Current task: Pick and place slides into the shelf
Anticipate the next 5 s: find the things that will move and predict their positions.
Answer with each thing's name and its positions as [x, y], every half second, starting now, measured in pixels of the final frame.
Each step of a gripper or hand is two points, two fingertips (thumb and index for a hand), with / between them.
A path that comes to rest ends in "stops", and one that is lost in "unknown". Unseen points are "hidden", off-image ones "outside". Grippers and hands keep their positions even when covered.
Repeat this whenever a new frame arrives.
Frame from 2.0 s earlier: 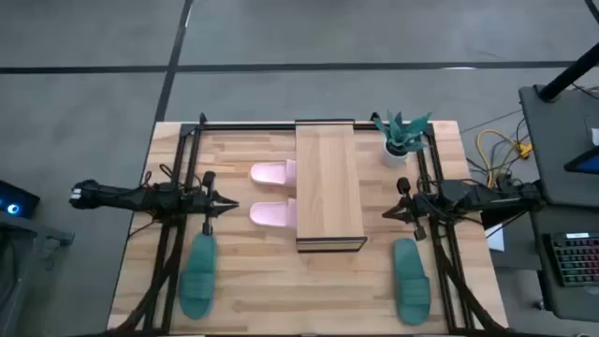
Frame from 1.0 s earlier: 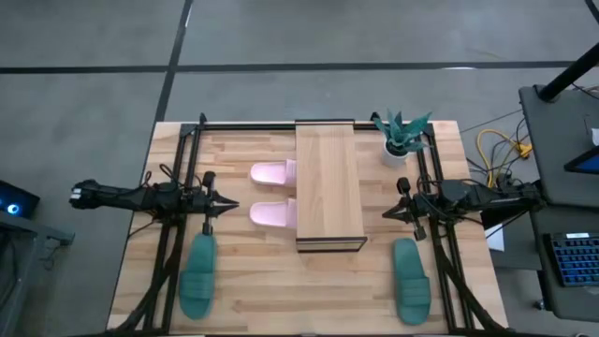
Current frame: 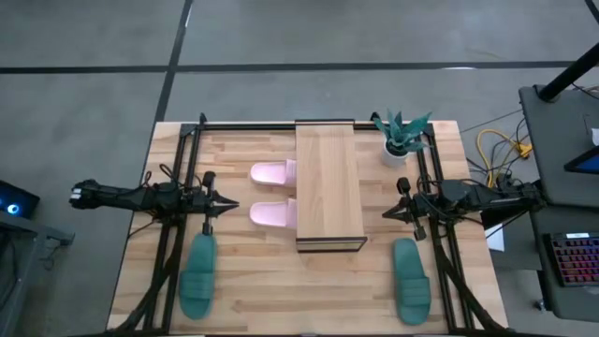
robot's right gripper: [383, 216]/[383, 216] [383, 216]/[383, 216] [383, 216]/[383, 216] [383, 216]/[383, 216] [383, 216]/[383, 216] [383, 216]/[383, 216] [383, 216]/[383, 216] [386, 210]/[386, 210] [406, 196]/[406, 196] [396, 195]/[396, 185] [383, 171]/[383, 159]

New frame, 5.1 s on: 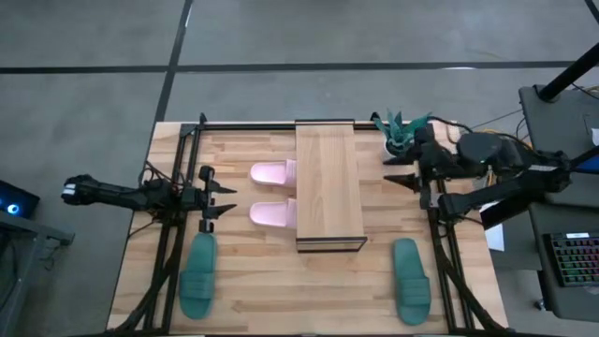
robot's right gripper: [382, 178]/[382, 166] [389, 229]/[388, 218] [408, 294]/[409, 282] [407, 302]/[409, 294] [405, 315]/[406, 310] [404, 318]/[403, 302] [407, 309]/[406, 298] [413, 311]/[412, 305] [418, 312]/[416, 309] [419, 315]/[417, 300] [418, 301]/[417, 290]

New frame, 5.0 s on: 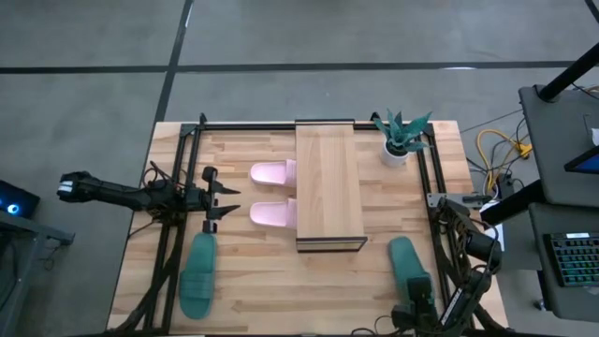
green slide sandal: [411, 278] [410, 275] [407, 282] [403, 296] [388, 280] [370, 258] [351, 234] [325, 206] [299, 178] [285, 153] [313, 143]
robot's right gripper: [418, 301]/[417, 290] [417, 293]/[417, 293] [417, 295]/[417, 295] [417, 291]/[417, 290] [409, 287]/[409, 287] [399, 275]/[399, 275] [380, 220]/[380, 220] [350, 175]/[350, 175] [310, 157]/[310, 157] [311, 141]/[311, 141] [339, 137]/[339, 137]

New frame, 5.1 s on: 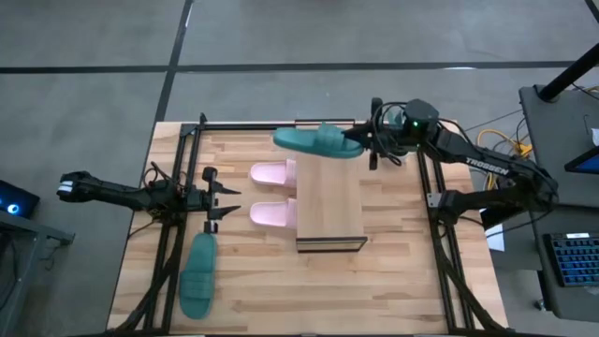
green slide sandal: [319, 141] [320, 143] [324, 137] [325, 134] [328, 135] stops
human hand: outside [408, 335]/[414, 327] [408, 331]/[418, 318] [413, 332]/[426, 318] outside outside outside outside outside outside outside
robot's right gripper: [341, 135]/[341, 135] [337, 134]/[337, 134] [343, 129]/[343, 129] [345, 125]/[345, 123] [349, 129]/[349, 120] [351, 128]/[353, 116] [359, 125]/[362, 112] [355, 153]/[355, 144] [353, 163]/[352, 163] [343, 157]/[343, 157] [342, 150]/[342, 150]

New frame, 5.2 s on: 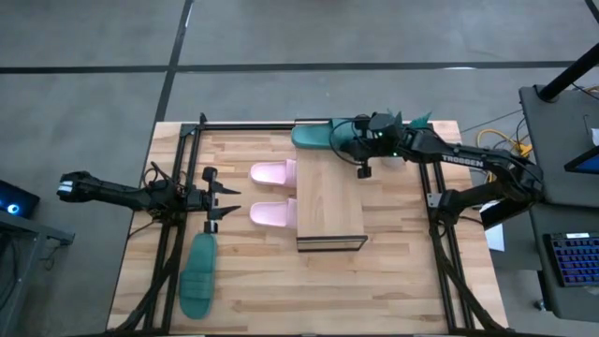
green slide sandal: [197, 276] [197, 276] [197, 276] [197, 276] [197, 276] [197, 276] [199, 275] [201, 274] [208, 262] [237, 211] [249, 176]
robot's left gripper: [243, 196]/[243, 207] [243, 196]/[243, 207] [243, 196]/[243, 207] [244, 227]/[242, 233] [210, 262]/[212, 266] [201, 272]/[205, 277] [202, 274]/[206, 280] [199, 281]/[201, 284] [214, 277]/[214, 277] [238, 220]/[238, 220] [254, 184]/[254, 184]
robot's right gripper: [340, 149]/[340, 149] [341, 149]/[341, 148] [346, 156]/[346, 146] [353, 158]/[353, 148] [345, 163]/[344, 153] [343, 164]/[342, 154] [343, 164]/[342, 155] [344, 165]/[343, 157] [344, 164]/[343, 155] [339, 172]/[338, 164] [339, 177]/[338, 167]

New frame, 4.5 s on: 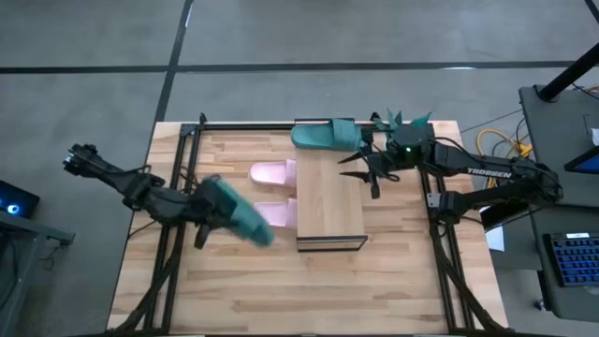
green slide sandal: [237, 211] [249, 176] [257, 173] [264, 180] [272, 187] [279, 190] [279, 186] [291, 179] [315, 171] [324, 170] [328, 159]
robot's left gripper: [238, 220]/[238, 220] [254, 184]/[254, 184] [261, 181]/[261, 181] [267, 187]/[267, 187] [273, 191]/[273, 191] [278, 196]/[278, 196] [279, 198]/[279, 200] [271, 185]/[273, 207] [257, 172]/[264, 193] stops
robot's right gripper: [339, 172]/[338, 164] [339, 177]/[338, 167] [333, 199]/[333, 193] [315, 198]/[315, 200] [312, 200]/[311, 206] [312, 203]/[311, 207] [312, 201]/[312, 201] [329, 187]/[329, 186] [355, 178]/[355, 177] [356, 175]/[356, 173] [359, 166]/[359, 164]

